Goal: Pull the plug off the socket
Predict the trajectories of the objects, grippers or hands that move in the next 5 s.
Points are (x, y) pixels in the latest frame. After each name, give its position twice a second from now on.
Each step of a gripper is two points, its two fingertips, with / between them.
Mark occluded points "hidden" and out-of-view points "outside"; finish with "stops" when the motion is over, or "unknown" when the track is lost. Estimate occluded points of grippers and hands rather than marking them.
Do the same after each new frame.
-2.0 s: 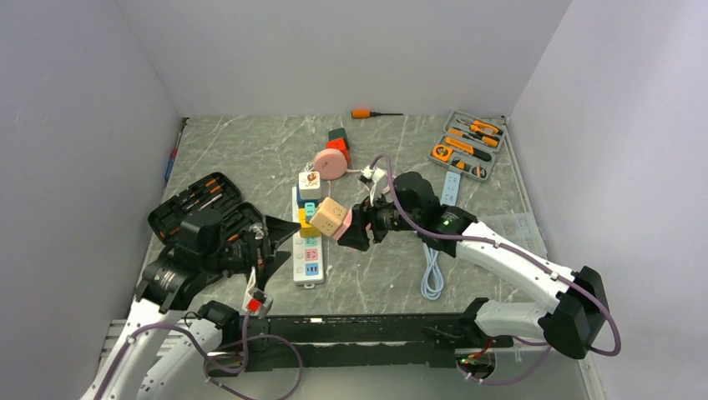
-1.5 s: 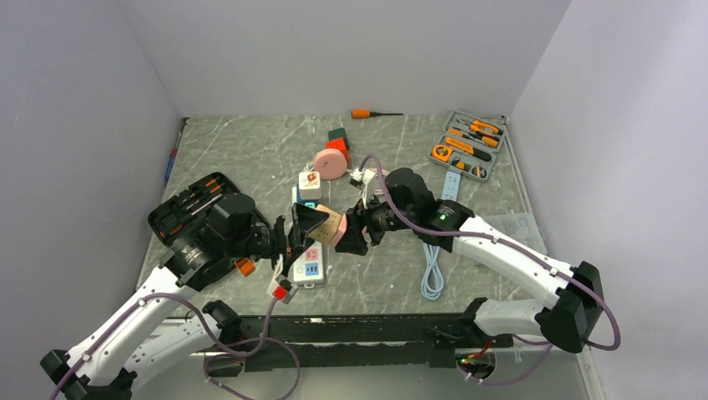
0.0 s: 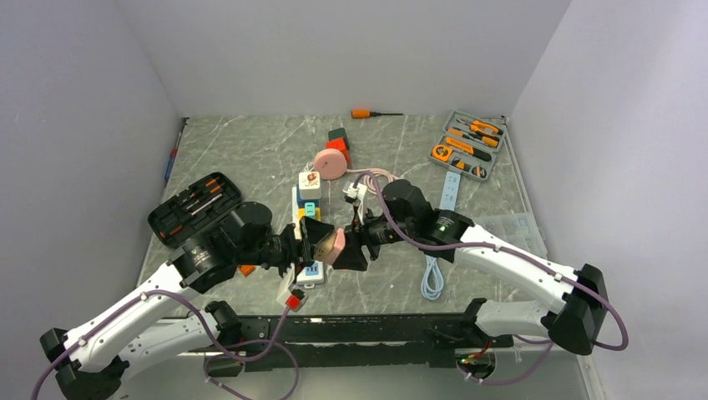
tan cube plug: (325, 244) (328, 244) (329, 241) (311, 224) (309, 221) (330, 224) (345, 236) hidden hidden (394, 257) (394, 257)
pink cube socket: (340, 248) (344, 246) (349, 245) (362, 253) hidden (414, 235) (422, 232) stops
robot's left gripper: (332, 229)/(320, 242) (335, 228)/(324, 242) (335, 226)/(324, 240) (305, 204)/(295, 220) (307, 206)/(298, 224) (336, 217)/(324, 234) (358, 231)/(344, 249) (392, 236)/(382, 254) (401, 252)/(392, 269) (402, 242)/(394, 271) (353, 200)/(357, 230)
robot's right gripper: (334, 264)/(341, 247) (340, 263)/(347, 246) (346, 262)/(354, 244) (364, 281)/(373, 265) (379, 248)/(399, 242) (407, 233)/(427, 237) (411, 227)/(440, 237) (428, 193)/(457, 208) (438, 199)/(465, 216) (438, 203)/(466, 220) (425, 199)/(452, 212)

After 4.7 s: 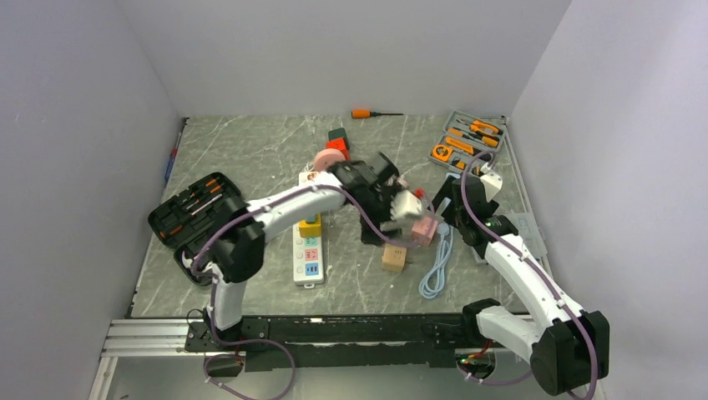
tan cube plug: (394, 257) (394, 257) (394, 259) (402, 257) (414, 254) stops
white power strip: (308, 236) (307, 236) (299, 236) (292, 236) stops
yellow cube adapter: (310, 223) (308, 224) hidden hidden (289, 222) stops
white cube plug: (310, 183) (309, 183) (305, 184) hidden hidden hidden (297, 185) stops
robot's left gripper: (383, 217)/(381, 246) (341, 224)/(344, 252) (330, 232)/(330, 261) (312, 229)/(315, 259) (310, 193)/(317, 224) (262, 174)/(281, 194) (252, 183)/(273, 203) (249, 188)/(271, 208) stops
robot's right gripper: (437, 202)/(465, 218) (405, 204)/(419, 208) (377, 242)/(378, 241) (387, 259)/(387, 259) (371, 217)/(390, 217) (331, 149)/(358, 154) (323, 147)/(350, 149) (316, 166)/(338, 162) (346, 194)/(352, 194) (342, 168)/(362, 165) (336, 176)/(352, 171)

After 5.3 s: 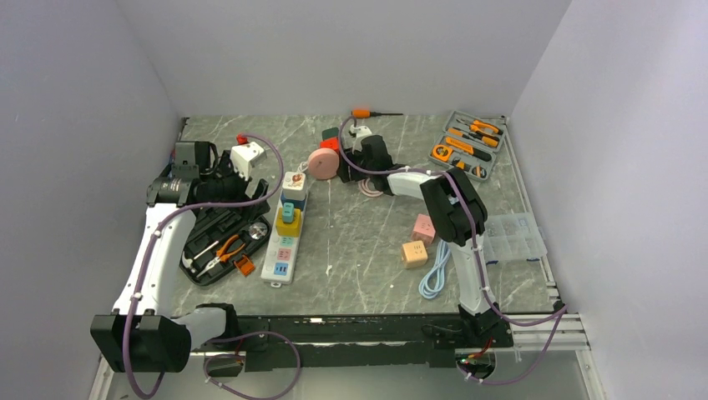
tan cube plug: (414, 254) (414, 254) (414, 254) (414, 254) (414, 254) hidden (417, 256) (417, 256) (417, 256) (418, 258) (426, 266)
blue cube adapter: (294, 199) (294, 199) (294, 199) (294, 199) (294, 199) (299, 201) (303, 203) (303, 203) (303, 203) (303, 203) (309, 214)
white cube plug: (294, 185) (294, 185) (294, 185) (294, 185) (294, 185) (300, 187) (304, 189) (304, 189) (304, 189) (304, 189) (311, 201)
round pink socket: (323, 164) (323, 164) (323, 164) (323, 164) (323, 164) (333, 176) (342, 187) (342, 187) (342, 188) (339, 193) (345, 207)
red cube adapter: (331, 149) (331, 149) (331, 149) (331, 149) (331, 149) (347, 166) (361, 181) (361, 184) (361, 187) hidden (368, 206)
dark green cube plug: (332, 137) (332, 137) (332, 137) (332, 137) (332, 137) (354, 156) (374, 173) hidden hidden hidden (383, 190)
coiled pink cable: (374, 185) (374, 185) hidden hidden (374, 187) (376, 215) (379, 239) (379, 239) (379, 239) (378, 243) (384, 243)
robot's left gripper: (247, 188)/(269, 208) (247, 188)/(269, 208) (246, 187)/(269, 208) (247, 187)/(269, 208) (248, 187)/(270, 208) (250, 187)/(272, 207) (250, 185)/(272, 206) (253, 181)/(274, 201) (252, 184)/(272, 206) (250, 184)/(271, 207) (258, 167)/(277, 190)
robot's right gripper: (337, 173)/(351, 169) (336, 177)/(343, 175) (351, 195)/(361, 193) (358, 185)/(371, 183) (364, 193)/(372, 192) (364, 217)/(371, 216) (369, 248)/(386, 245) (344, 181)/(364, 173) (336, 182)/(351, 172) (333, 185)/(338, 181) (345, 214)/(349, 207)

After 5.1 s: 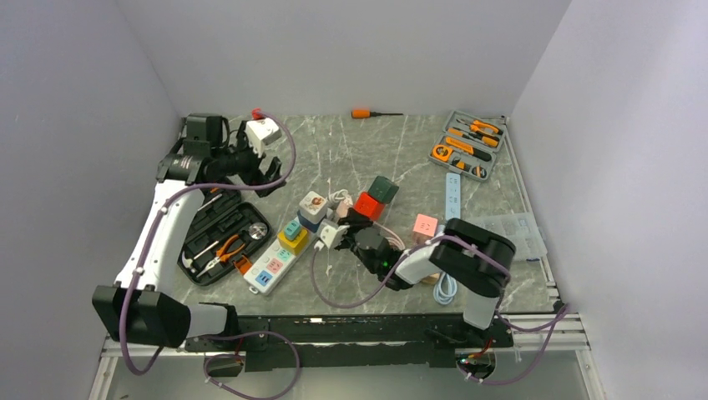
red cube adapter: (368, 206) (364, 208) (361, 207) (358, 206) (357, 206) (360, 205) (363, 203) (361, 205) (359, 207) (357, 209) (350, 216)
dark green cube plug: (383, 190) (374, 191) (369, 188) (366, 188) (365, 189) (370, 189) (376, 189) (375, 191) (374, 193) (374, 194) (366, 203)
robot's left gripper: (267, 158)/(286, 182) (313, 156)/(319, 180) (344, 177)/(337, 200) (341, 186)/(332, 205) (336, 196)/(334, 199) (336, 197)/(335, 198) (335, 198)/(334, 199) (333, 198)/(333, 200) stops
robot's right gripper: (344, 216)/(347, 209) (341, 219)/(342, 214) (338, 216)/(338, 211) (337, 217)/(337, 212) (336, 214)/(336, 209) (335, 216)/(335, 208) (334, 215)/(345, 197) (360, 178)/(388, 163) (386, 165)/(410, 170) (373, 174)/(386, 182) (353, 192)/(364, 197)

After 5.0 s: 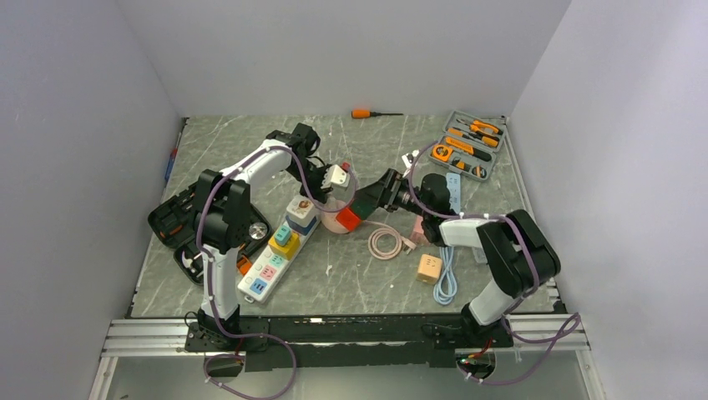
white power strip: (278, 256) (275, 260) (275, 260) (275, 261) (273, 262) (273, 264) (273, 265) (273, 266) (272, 268) (267, 270) (266, 266)
yellow cube adapter: (284, 244) (282, 247) (282, 248) (281, 249) (279, 251) (279, 253) (279, 254) (279, 254) (278, 256) (272, 259) (270, 256)
small teal plug: (283, 235) (281, 240) (281, 240) (279, 241) (277, 244) (278, 246) (278, 246) (278, 247) (276, 249) (268, 255) (265, 253)
blue cube adapter: (301, 223) (299, 226) (298, 227) (297, 228) (296, 230) (296, 232) (294, 232) (294, 232) (295, 235) (291, 238) (288, 237)
white cube plug: (301, 211) (299, 214) (298, 214) (297, 215) (296, 217) (297, 218) (294, 220) (294, 220) (295, 223) (291, 229) (287, 228)
red cube adapter: (350, 217) (346, 224) (346, 227) (347, 226) (348, 223) (348, 224) (348, 223) (349, 228) stops
dark green cube plug: (365, 203) (360, 218) (356, 222) (359, 224) (363, 222) (360, 214) (360, 215) (363, 221) (363, 234) (353, 244) (350, 247)
robot's left gripper: (328, 200)/(328, 202) (331, 202)/(327, 213) (335, 205)/(331, 212) (333, 210)/(330, 216) (331, 204)/(328, 208) (329, 206)/(327, 210) (335, 198)/(321, 217) (328, 214)/(326, 216) (329, 217)/(326, 220) (327, 213)/(325, 217) (329, 207)/(326, 211)
robot's right gripper: (352, 194)/(363, 197) (343, 209)/(357, 205) (337, 214)/(352, 208) (338, 214)/(351, 208) (358, 182)/(372, 178) (353, 193)/(366, 194) (350, 194)/(362, 190) (351, 199)/(366, 193) (346, 209)/(361, 201) (346, 205)/(356, 195) (335, 216)/(341, 206)

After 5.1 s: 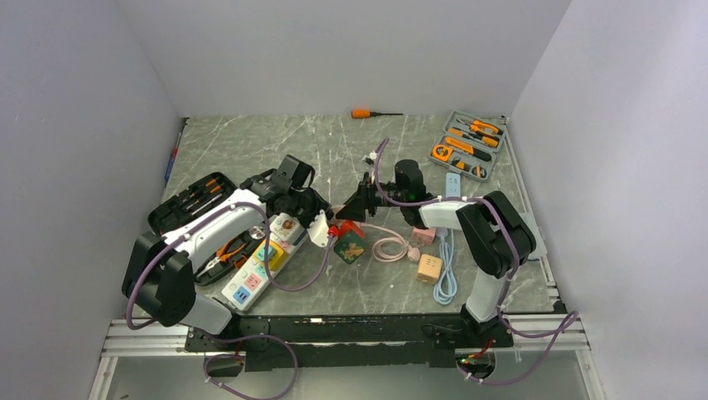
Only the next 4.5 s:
white power strip: (265, 265) (262, 263) (261, 263) (262, 261) (267, 255) (263, 249) (265, 242) stops
yellow cube adapter: (270, 255) (268, 253) (266, 253) (273, 254) (291, 257) (285, 249) (287, 244) stops
small teal plug: (264, 253) (261, 252) (259, 252) (273, 257) (308, 270) (303, 257) (306, 251) stops
blue cube adapter: (288, 236) (286, 235) (285, 234) (291, 234) (306, 232) (295, 221) (297, 216) (298, 214) (298, 214) hidden
white cube plug: (287, 228) (284, 227) (283, 227) (295, 232) (329, 247) (314, 231) (317, 225) (316, 224) (316, 224) hidden
round pink socket: (345, 219) (346, 217) (345, 217) (347, 214) (351, 209) (364, 209) (367, 205) (366, 201) (355, 204) (363, 203)
red cube adapter: (350, 232) (348, 230) (348, 229) (349, 227) (353, 221) (365, 223) (366, 220) (364, 217) (350, 224) (355, 220)
dark green cube plug: (350, 248) (345, 250) (346, 248) (346, 242) (344, 231) (349, 232) (350, 230) (348, 227) (333, 234) hidden
robot's left gripper: (329, 207)/(326, 211) (329, 208)/(326, 211) (327, 207)/(324, 210) (331, 206)/(329, 210) (335, 196)/(332, 200) (311, 186)/(309, 190) (311, 155)/(309, 185) (311, 120)/(317, 159) (331, 175)/(330, 215) (340, 207)/(340, 246)
robot's right gripper: (336, 216)/(340, 208) (337, 213)/(338, 210) (337, 211)/(338, 208) (344, 207)/(348, 205) (351, 202)/(356, 200) (367, 202)/(371, 201) (370, 200)/(375, 199) (368, 195)/(373, 194) (354, 202)/(361, 200) (365, 201)/(373, 200)

